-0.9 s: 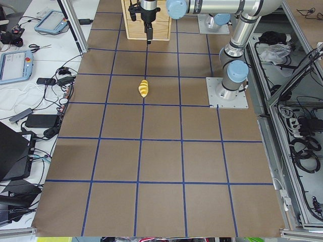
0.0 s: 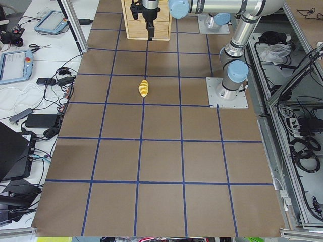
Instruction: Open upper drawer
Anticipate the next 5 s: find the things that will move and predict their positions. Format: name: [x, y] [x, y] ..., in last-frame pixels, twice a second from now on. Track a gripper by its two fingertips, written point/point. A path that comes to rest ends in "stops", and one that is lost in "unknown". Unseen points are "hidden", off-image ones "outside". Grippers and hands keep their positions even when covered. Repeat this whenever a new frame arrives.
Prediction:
black robot gripper: [150, 41]/[152, 37] [149, 39]/[151, 35] [148, 37]/[149, 34] [147, 31]/[149, 28] [146, 22]/[148, 20] [146, 21]/[149, 19] [146, 21]/[149, 20] [147, 22]/[149, 21] [146, 23]/[148, 22] [145, 25]/[147, 23] [143, 26]/[146, 24]

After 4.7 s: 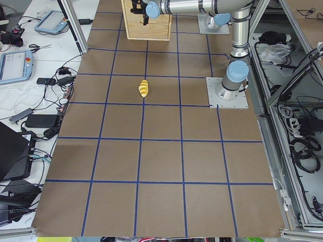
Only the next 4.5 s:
wooden drawer with black handle: [146, 10] [146, 11] [146, 12] [146, 14] [146, 16] [145, 17] stops
black robot gripper: [144, 25]/[147, 23] [142, 27]/[144, 25] [140, 29]/[142, 27] [139, 32]/[141, 30] [138, 34]/[140, 32] [137, 35]/[139, 33] [137, 37]/[139, 34] [136, 38]/[138, 35] stops

